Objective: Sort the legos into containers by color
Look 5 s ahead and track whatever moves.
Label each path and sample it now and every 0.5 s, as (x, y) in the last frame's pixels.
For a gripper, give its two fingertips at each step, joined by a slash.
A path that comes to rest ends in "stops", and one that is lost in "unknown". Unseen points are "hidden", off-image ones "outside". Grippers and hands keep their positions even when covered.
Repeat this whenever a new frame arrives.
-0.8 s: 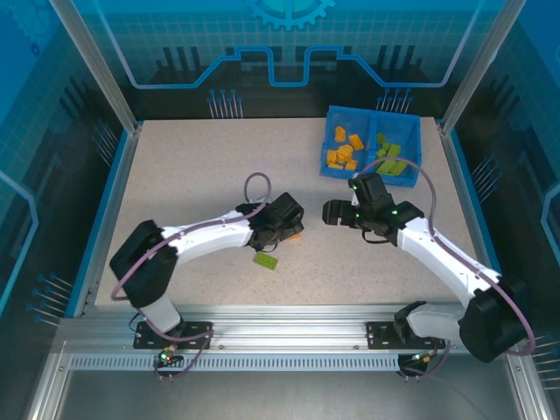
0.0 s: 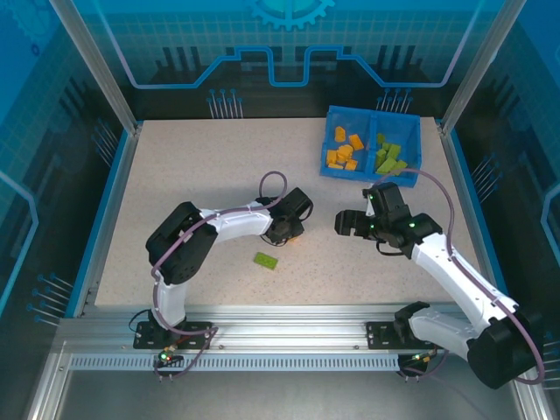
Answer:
orange lego brick: (294, 236) (303, 227) hidden hidden hidden (347, 144) (347, 144) (347, 144) (347, 144) hidden hidden
robot's left gripper: (283, 236)/(293, 232) (297, 224)/(305, 221) (340, 159)/(348, 159) (346, 145)/(354, 145) (333, 137)/(357, 138) (268, 146)/(299, 151) (220, 221)/(242, 255) (227, 247)/(243, 281) (227, 246)/(242, 281) (227, 244)/(243, 278) (223, 235)/(245, 264)
robot's right gripper: (341, 222)/(369, 225) (345, 222)/(374, 227) (363, 214)/(393, 223) (365, 217)/(394, 227) (367, 223)/(396, 233) (326, 226)/(357, 223) (284, 229)/(308, 220) (281, 226)/(296, 221) (290, 212)/(299, 210) (339, 139)/(348, 140) (340, 141)/(354, 142)

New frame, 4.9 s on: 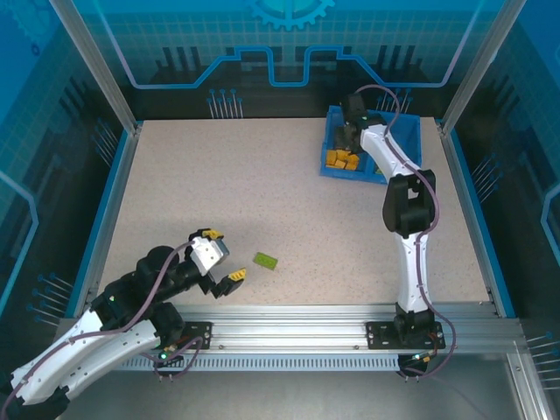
green rectangular lego brick: (265, 261) (265, 261) hidden hidden hidden (290, 232) (334, 194) (378, 157) (385, 152) (383, 155) (382, 157)
robot's left gripper: (223, 237)/(244, 268) (210, 235)/(234, 228) (195, 256)/(214, 233) (168, 259)/(195, 238) (170, 254)/(200, 239) (218, 241)/(246, 246) (232, 239)/(260, 249) (207, 230)/(239, 234) (175, 224)/(208, 226) (185, 206)/(214, 208) (183, 198)/(212, 198)
robot's right gripper: (340, 144)/(354, 145) (340, 147)/(360, 150) (281, 220)/(301, 209) (261, 273)/(277, 255) (266, 270)/(273, 261) (298, 219)/(306, 215) (386, 163)/(394, 166) (388, 150)/(404, 157) (368, 207)/(400, 208) (368, 202)/(398, 200) (366, 197)/(396, 195)

